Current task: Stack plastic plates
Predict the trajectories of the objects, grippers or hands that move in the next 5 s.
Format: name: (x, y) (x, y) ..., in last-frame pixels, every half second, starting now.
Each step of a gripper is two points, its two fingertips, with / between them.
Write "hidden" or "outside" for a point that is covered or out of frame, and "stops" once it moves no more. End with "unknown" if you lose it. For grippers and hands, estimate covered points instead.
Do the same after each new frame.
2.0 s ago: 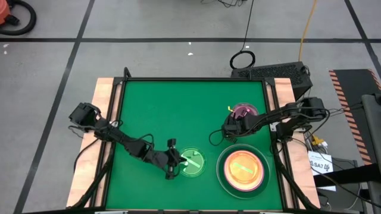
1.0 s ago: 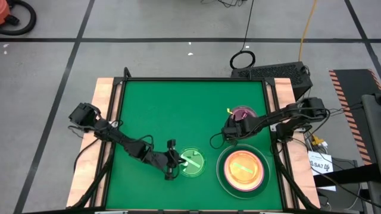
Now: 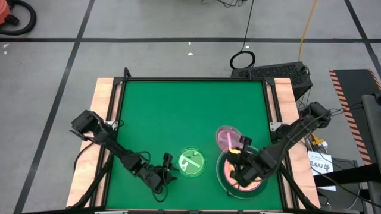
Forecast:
translucent pink plastic plate: (229, 139) (231, 156) (238, 170) (244, 169) stops
translucent green plastic plate: (191, 162) (191, 162) (191, 162) (192, 161) (192, 161) (192, 160) (191, 157) (192, 156) (208, 161) (223, 165) (231, 166)
robot's left gripper: (180, 172)/(177, 179) (180, 166)/(179, 173) (181, 163)/(179, 170) (181, 163)/(179, 170) (181, 163)/(180, 170) (182, 163)/(180, 169) (181, 165)/(181, 167) (186, 168)/(186, 169) (200, 173)/(200, 174) (215, 176)/(214, 176) (231, 182)/(231, 182)
robot's right gripper: (228, 153)/(228, 153) (231, 175)/(231, 175) (241, 189)/(241, 189) (247, 187)/(247, 187) (245, 188)/(245, 183) (244, 189)/(245, 183) (241, 190)/(241, 184) (240, 192)/(241, 186) (240, 187)/(241, 180) (241, 177)/(242, 171) (243, 175)/(244, 170)

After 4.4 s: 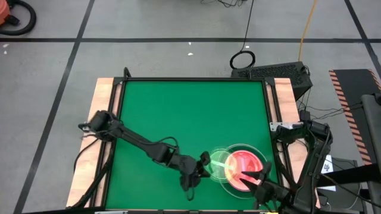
translucent green plastic plate: (221, 165) (229, 166) (237, 167) (241, 166) (242, 164) (244, 165) (245, 166) stops
robot's left gripper: (210, 176)/(210, 176) (227, 182)/(227, 182) (234, 179)/(233, 179) (236, 174)/(234, 176) (232, 172)/(229, 177) (217, 164)/(215, 168) (209, 142)/(209, 145) (211, 133)/(211, 135) (202, 138)/(203, 141) (190, 132)/(190, 134) (172, 126)/(172, 129)
robot's right gripper: (240, 178)/(242, 172) (242, 176)/(244, 170) (243, 174)/(244, 169) (243, 174)/(244, 169) (240, 172)/(242, 167) (238, 160)/(240, 156) (242, 160)/(242, 160) (236, 166)/(236, 166) (234, 167)/(234, 167) (225, 152)/(225, 152) (222, 136)/(222, 136)

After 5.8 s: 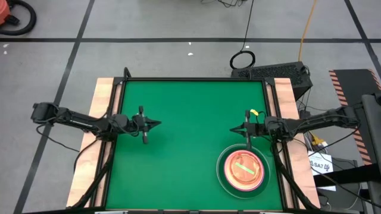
robot's left gripper: (162, 123)/(162, 123) (157, 122)/(157, 122) (151, 118)/(151, 118) (149, 119)/(149, 119) (149, 119)/(149, 119) stops
robot's right gripper: (230, 130)/(230, 130) (231, 130)/(231, 130) (233, 130)/(233, 130) (237, 127)/(237, 127) stops

